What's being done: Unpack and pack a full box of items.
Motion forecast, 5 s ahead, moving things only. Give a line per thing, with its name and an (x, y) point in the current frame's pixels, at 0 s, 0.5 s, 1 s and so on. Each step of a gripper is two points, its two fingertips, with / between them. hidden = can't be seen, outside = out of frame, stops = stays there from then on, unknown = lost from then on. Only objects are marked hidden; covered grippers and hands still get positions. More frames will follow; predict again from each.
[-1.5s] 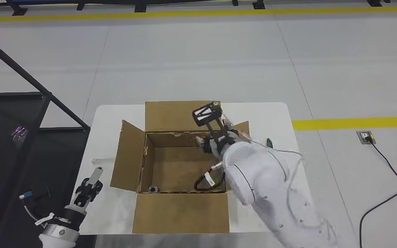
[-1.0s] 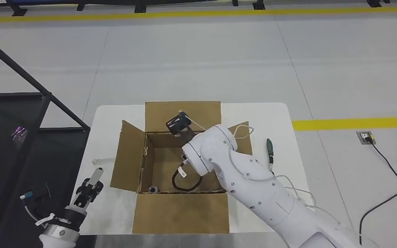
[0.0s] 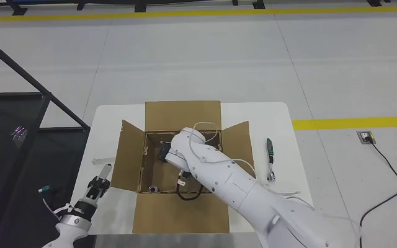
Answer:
robot's left gripper: (102, 180)/(109, 165) (104, 179)/(110, 164) (101, 181)/(108, 169) (101, 184)/(109, 172) (97, 183)/(106, 170) (97, 177)/(109, 163) (94, 173)/(112, 158) (95, 178)/(115, 165) (106, 190)/(122, 179) (119, 216)/(132, 215) (135, 229)/(145, 232)
robot's right gripper: (185, 183)/(202, 150) (187, 185)/(201, 152) (183, 193)/(190, 159) (179, 191)/(188, 156) (182, 188)/(195, 154) (178, 182)/(197, 149) (187, 190)/(202, 153) (199, 203)/(219, 162) (215, 217)/(240, 171) (224, 223)/(249, 175) (224, 223)/(249, 175)

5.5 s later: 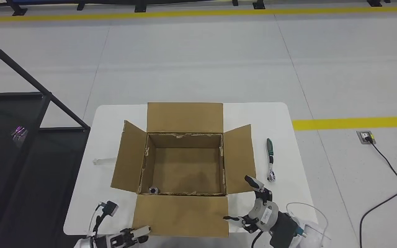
metal socket: (154, 190) (152, 192) (150, 192) hidden hidden hidden (158, 161) (164, 145) stops
robot's left gripper: (146, 231)/(148, 229) (150, 234)/(150, 234) (149, 233)/(148, 233) (145, 230)/(144, 230) (145, 227)/(145, 227) (138, 229)/(137, 229) (148, 223)/(148, 223) (149, 223)/(149, 223) (143, 229)/(141, 226) (112, 215)/(112, 218) (94, 190)/(114, 187)
robot's right gripper: (224, 223)/(249, 175) (224, 223)/(249, 175) (224, 223)/(249, 175) (224, 223)/(249, 175) (224, 223)/(249, 175) (224, 223)/(249, 175) (224, 223)/(249, 175) (224, 223)/(249, 175) (224, 223)/(249, 175) (213, 222)/(237, 172) (177, 199)/(200, 144)

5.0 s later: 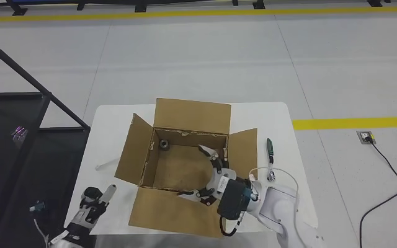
open cardboard box: (186, 165) (186, 165) (186, 165) (185, 165) (183, 166) (184, 167) (177, 171) (168, 173) (164, 172) stops
metal socket: (164, 145) (164, 145) (164, 145) (163, 145) (159, 146) (161, 147) (155, 148) (145, 153) (138, 154) stops
robot's left gripper: (94, 190)/(114, 187) (96, 191)/(120, 185) (102, 170)/(131, 169) (127, 161)/(128, 161) (126, 162)/(126, 162) (122, 169)/(122, 169) (115, 166)/(115, 166) (107, 167)/(107, 167) (100, 166)/(100, 166) stops
robot's right gripper: (177, 199)/(200, 144) (172, 199)/(193, 145) (152, 168)/(176, 124) (166, 174)/(191, 130) (168, 173)/(192, 131) (163, 171)/(183, 137) (163, 176)/(181, 143) (160, 174)/(178, 141) (161, 173)/(178, 141) (162, 171)/(179, 140) (162, 169)/(179, 137)

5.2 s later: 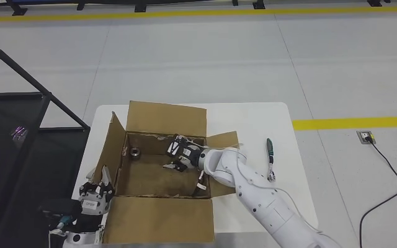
metal socket: (135, 153) (133, 153) (134, 154) (136, 155) hidden hidden hidden hidden hidden hidden (191, 151)
robot's left gripper: (103, 164)/(103, 165) (99, 166)/(99, 166) (100, 167)/(100, 167) (99, 169)/(99, 169) (99, 172)/(99, 172) (104, 167)/(104, 167) (108, 169)/(109, 169) (80, 178)/(117, 178) (79, 204)/(113, 211) (108, 215)/(132, 235) (119, 214)/(142, 234)
robot's right gripper: (163, 170)/(180, 137) (162, 170)/(179, 135) (163, 170)/(180, 136) (163, 170)/(180, 136) (163, 170)/(180, 135) (163, 170)/(181, 135) (161, 172)/(178, 135) (160, 179)/(179, 142) (156, 171)/(184, 141) (155, 171)/(189, 149) (156, 177)/(189, 159)

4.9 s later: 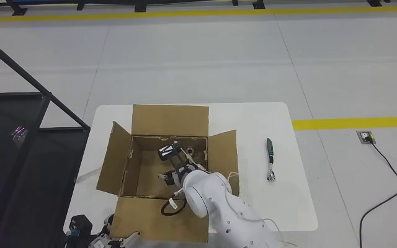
open cardboard box: (166, 171) (173, 168) stops
metal socket: (190, 152) (194, 148) hidden hidden hidden hidden hidden hidden (229, 154) (289, 170) (297, 172)
robot's left gripper: (116, 216)/(139, 236) (127, 215)/(149, 238) (119, 217)/(141, 238) (118, 217)/(140, 240) (118, 217)/(140, 239) (121, 215)/(144, 237) (121, 213)/(144, 235) (121, 213)/(144, 234) (117, 220)/(142, 244) stops
robot's right gripper: (157, 178)/(189, 159) (160, 164)/(194, 153) (172, 153)/(204, 150) (179, 150)/(200, 148) (185, 150)/(193, 149) (172, 148)/(178, 146) (183, 148)/(190, 147) (183, 148)/(190, 147) (223, 149)/(231, 149) (282, 167)/(289, 170) (292, 169)/(298, 172)

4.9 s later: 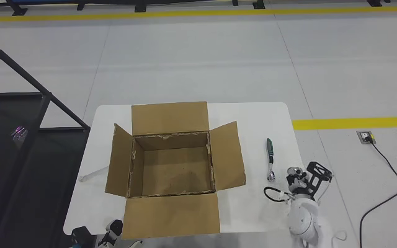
metal socket: (298, 172) (293, 172) (288, 172) (286, 173) (286, 173) (286, 173) (286, 173) (286, 173) hidden hidden (286, 173)
robot's left gripper: (118, 221)/(141, 245) (118, 221)/(141, 245) (118, 221)/(141, 245) (118, 220)/(142, 244) (105, 218)/(128, 233) (101, 218)/(122, 232) stops
robot's right gripper: (292, 169)/(297, 173) (288, 169)/(294, 172) (280, 169)/(290, 174) (264, 157)/(292, 167) (230, 178)/(248, 169) (213, 177)/(236, 170) (209, 175)/(234, 167) (248, 158)/(280, 163) (255, 155)/(294, 163) (254, 154)/(289, 156) (263, 157)/(279, 159)

